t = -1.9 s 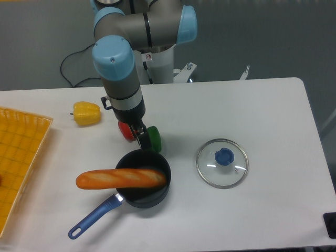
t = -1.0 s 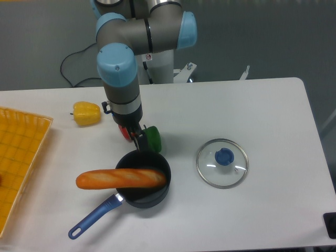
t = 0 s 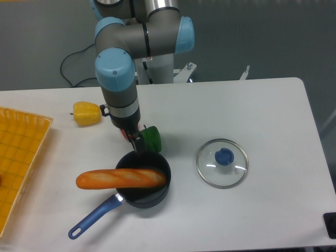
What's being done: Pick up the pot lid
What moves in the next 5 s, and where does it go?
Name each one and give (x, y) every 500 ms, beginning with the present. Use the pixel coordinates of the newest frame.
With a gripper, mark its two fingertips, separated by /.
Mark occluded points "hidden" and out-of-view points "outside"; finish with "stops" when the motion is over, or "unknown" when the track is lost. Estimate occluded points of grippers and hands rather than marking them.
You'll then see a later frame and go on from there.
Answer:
gripper: (138, 151)/(125, 128) (153, 153)/(138, 130) (171, 153)/(156, 131) (187, 156)/(171, 133) (194, 154)/(178, 131) (207, 153)/(188, 132) (213, 159)/(195, 137) (220, 163)/(205, 140) (226, 166)/(211, 143) (231, 167)/(215, 145) (235, 168)/(218, 147)

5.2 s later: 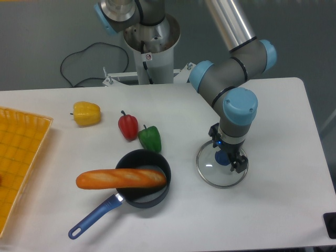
glass pot lid with blue knob: (222, 163) (222, 163) (222, 163) (222, 163) (222, 163) (222, 163) (222, 163) (222, 163) (222, 164) (222, 164) (218, 158)
gripper: (233, 169)/(217, 147) (232, 169)/(216, 147) (230, 168)/(215, 146) (230, 168)/(215, 147) (233, 167)/(217, 146) (232, 168)/(217, 146) (232, 168)/(217, 147) (232, 168)/(217, 148) (230, 166)/(219, 151) (230, 165)/(222, 154) (224, 162)/(217, 150)

